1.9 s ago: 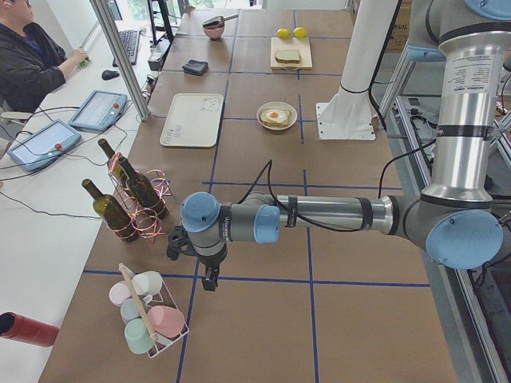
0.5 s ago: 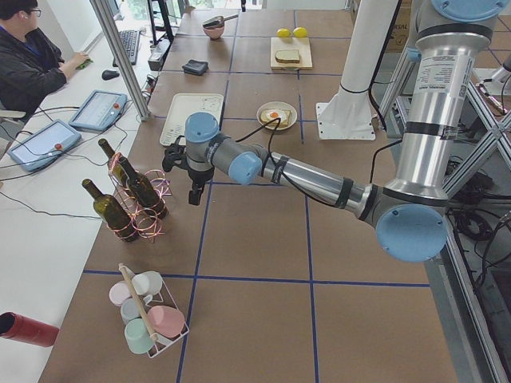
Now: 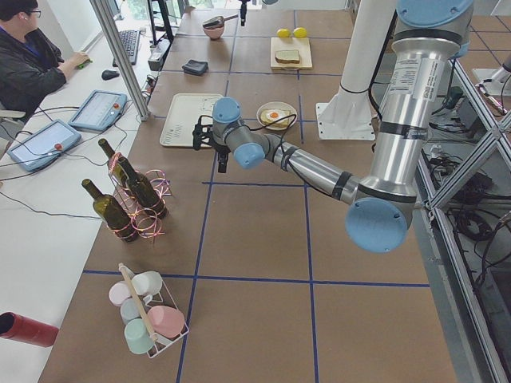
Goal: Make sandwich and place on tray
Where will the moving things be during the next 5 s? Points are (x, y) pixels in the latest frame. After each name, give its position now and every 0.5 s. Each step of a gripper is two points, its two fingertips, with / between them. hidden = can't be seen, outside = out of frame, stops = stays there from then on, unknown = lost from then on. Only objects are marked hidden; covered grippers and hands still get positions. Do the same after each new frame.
plain bread slice: (287, 56) (287, 56) (287, 56) (287, 56) (287, 56) (287, 56) (288, 55) (288, 55) (288, 56) (279, 59) (268, 62)
robot's left gripper: (222, 171)/(224, 150) (238, 148)/(237, 129) (247, 142)/(245, 124) stops
robot's right gripper: (244, 26)/(245, 22) (260, 40)/(261, 36) (277, 44)/(278, 39) (283, 47)/(283, 42) (286, 52)/(286, 47) (290, 53)/(289, 50) (291, 53)/(291, 49) (291, 52)/(291, 52) (290, 51)/(290, 51) (287, 46)/(287, 46) (272, 53)/(272, 53)

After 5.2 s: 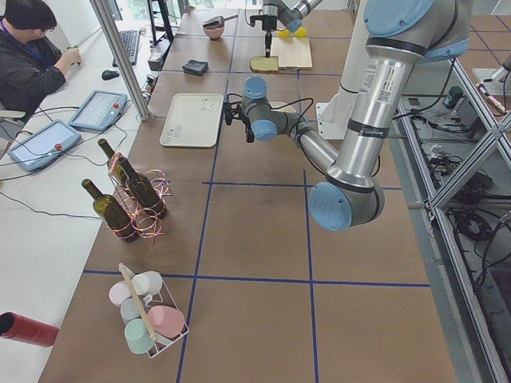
plain bread slice: (264, 64) (269, 80) (274, 95) (277, 108) (277, 111) (276, 114) (276, 114) (276, 114) (276, 113) (273, 110) (271, 107)
robot's left gripper: (249, 141)/(248, 123) (249, 141)/(247, 123) (249, 141)/(247, 123) (249, 142)/(247, 124) (249, 141)/(248, 123) (261, 138)/(260, 121) (275, 135)/(273, 122) (281, 134)/(280, 125) (282, 134)/(281, 127) (282, 131)/(282, 130) (281, 125)/(281, 124)
robot's right gripper: (268, 59)/(268, 59) (271, 83)/(271, 83) (278, 98)/(278, 98) (278, 103)/(278, 103) (268, 97)/(268, 95) (254, 76)/(253, 70) (253, 59)/(251, 50) (250, 42)/(247, 33) (250, 27)/(246, 19) (251, 18)/(247, 11) (253, 12)/(248, 6)

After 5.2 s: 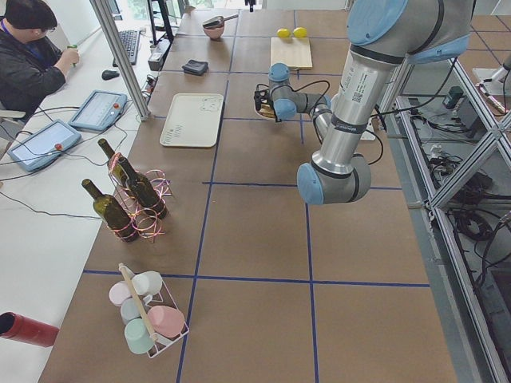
plain bread slice: (271, 105) (260, 100) (241, 100) (217, 102) (198, 104) (195, 108) (192, 112) stops
white plate with egg toast: (271, 108) (260, 102) (242, 102) (218, 105) (198, 108) (196, 111) (193, 115) stops
robot's left gripper: (278, 121)/(278, 121) (266, 114)/(266, 113) (255, 112)/(255, 111) (240, 112)/(239, 111) (216, 119)/(216, 118) (208, 124)/(207, 124) (209, 124)/(208, 124) (214, 124)/(210, 119) (226, 125)/(221, 118) (234, 138)/(228, 120) (221, 156)/(220, 138)
robot's right gripper: (253, 12)/(249, 6) (256, 12)/(252, 6) (257, 10)/(254, 5) (257, 9)/(255, 3) (257, 10)/(256, 4) (256, 10)/(256, 4) (256, 10)/(256, 4) (256, 10)/(255, 4) (255, 9)/(255, 4) (255, 6)/outside (255, 3)/outside

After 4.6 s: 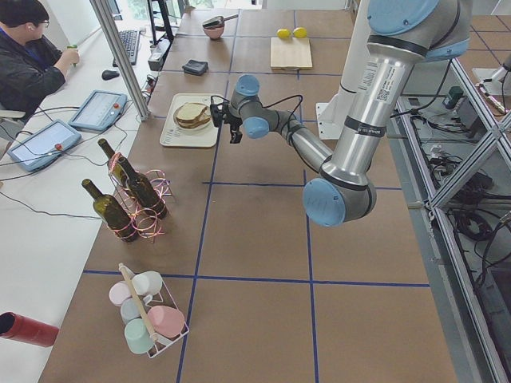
robot's left gripper: (232, 142)/(227, 125) (213, 163)/(215, 145) (197, 202)/(206, 183) (199, 254)/(211, 230) (221, 279)/(231, 252) (223, 279)/(233, 252) (225, 279)/(234, 251) stops

